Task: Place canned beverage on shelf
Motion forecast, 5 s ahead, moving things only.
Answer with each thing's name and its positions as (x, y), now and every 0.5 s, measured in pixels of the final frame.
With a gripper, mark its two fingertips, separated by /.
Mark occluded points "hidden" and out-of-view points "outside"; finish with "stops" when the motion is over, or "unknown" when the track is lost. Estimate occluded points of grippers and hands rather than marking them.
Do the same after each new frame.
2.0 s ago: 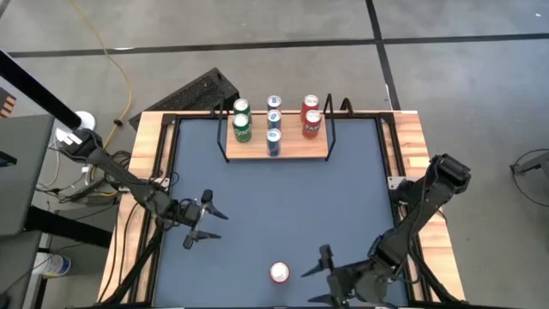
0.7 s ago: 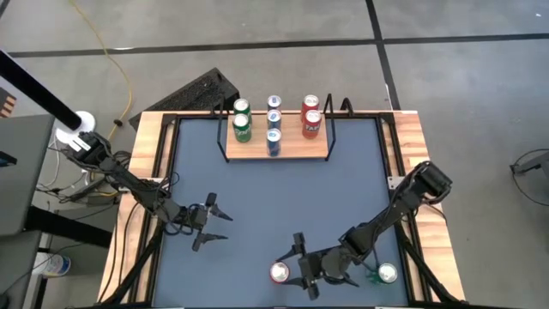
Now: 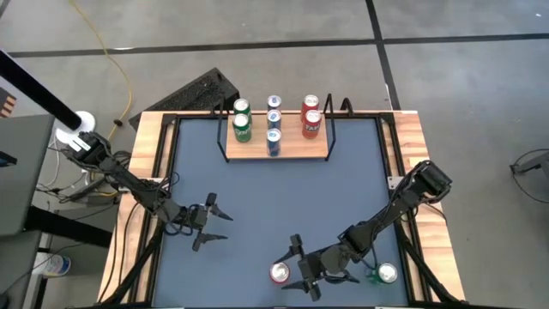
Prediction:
red soda can: (279, 273) (279, 273) (278, 272) (278, 272) (278, 272) (283, 265) (283, 235) (293, 182) (299, 152) (305, 144) (308, 143)
robot's right gripper: (282, 287)/(274, 264) (281, 286)/(273, 259) (279, 283)/(272, 258) (278, 283)/(272, 260) (278, 281)/(273, 263) (282, 279)/(277, 261) (283, 245)/(279, 227) (291, 185)/(293, 168) (293, 152)/(297, 138) (300, 142)/(305, 129) (304, 141)/(309, 129)

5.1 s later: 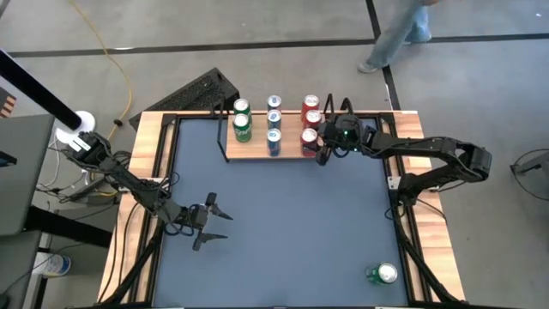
robot's right gripper: (305, 141)/(310, 129) (305, 140)/(311, 128) (305, 140)/(311, 127) (304, 141)/(311, 127) (305, 142)/(313, 127) (305, 142)/(313, 127) (306, 141)/(314, 127) (305, 146)/(314, 127) (303, 142)/(313, 122) (299, 152)/(307, 131) (311, 201)/(317, 181)

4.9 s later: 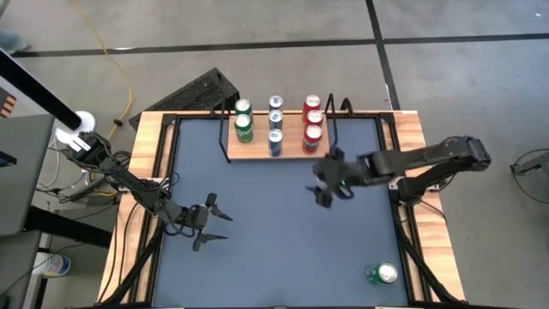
green soda can: (382, 274) (382, 274) hidden (382, 274) (382, 274) (382, 274) (380, 274) (377, 274) (373, 274) (348, 255) (291, 205)
robot's right gripper: (305, 185)/(311, 165) (339, 255)/(346, 237) (365, 264)/(379, 248) (381, 271)/(396, 255) (389, 280)/(406, 267) (381, 278)/(398, 265) (379, 277)/(396, 265) (378, 277)/(396, 265) (372, 276)/(388, 262) (359, 268)/(369, 252) (291, 221)/(295, 205)

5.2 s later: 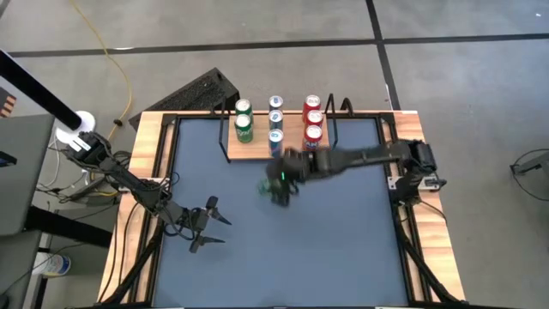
robot's left gripper: (231, 225)/(225, 242) (232, 214)/(230, 230) (237, 208)/(237, 224) (240, 211)/(239, 227) (240, 212)/(239, 227) (240, 212)/(239, 227) (239, 212)/(239, 227) (248, 213)/(248, 229) (258, 187)/(265, 202) (267, 174)/(276, 185) (269, 169)/(279, 180)
robot's right gripper: (271, 192)/(276, 176) (269, 189)/(276, 176) (274, 196)/(282, 183) (269, 199)/(276, 183) (262, 198)/(269, 181) (261, 195)/(268, 177) (250, 181)/(255, 158) (302, 198)/(309, 173) (314, 228)/(320, 205) (308, 229)/(317, 207) (305, 231)/(314, 209)

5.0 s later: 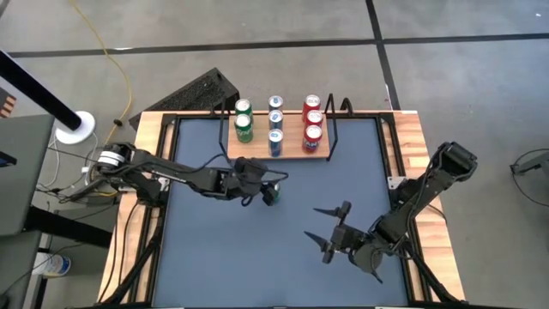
robot's left gripper: (269, 169)/(279, 180) (269, 171)/(279, 182) (271, 177)/(280, 190) (269, 178)/(276, 192) (274, 186)/(275, 202) (272, 179)/(272, 194) (265, 165)/(271, 177) (257, 156)/(267, 164) (262, 172)/(272, 182) stops

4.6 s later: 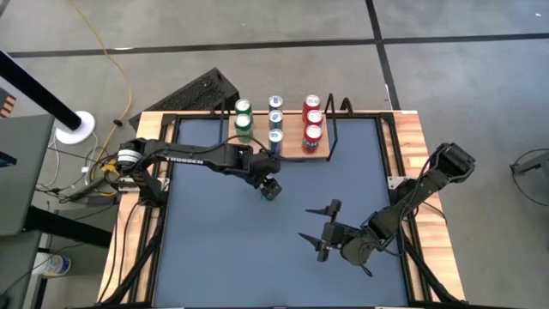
robot's left gripper: (265, 176)/(274, 186) (264, 174)/(272, 186) (263, 174)/(266, 188) (262, 176)/(259, 190) (264, 174)/(264, 189) (267, 167)/(268, 182) (263, 169)/(271, 182) (255, 168)/(264, 180) (255, 163)/(264, 175) (263, 164)/(272, 178) (263, 162)/(276, 180)

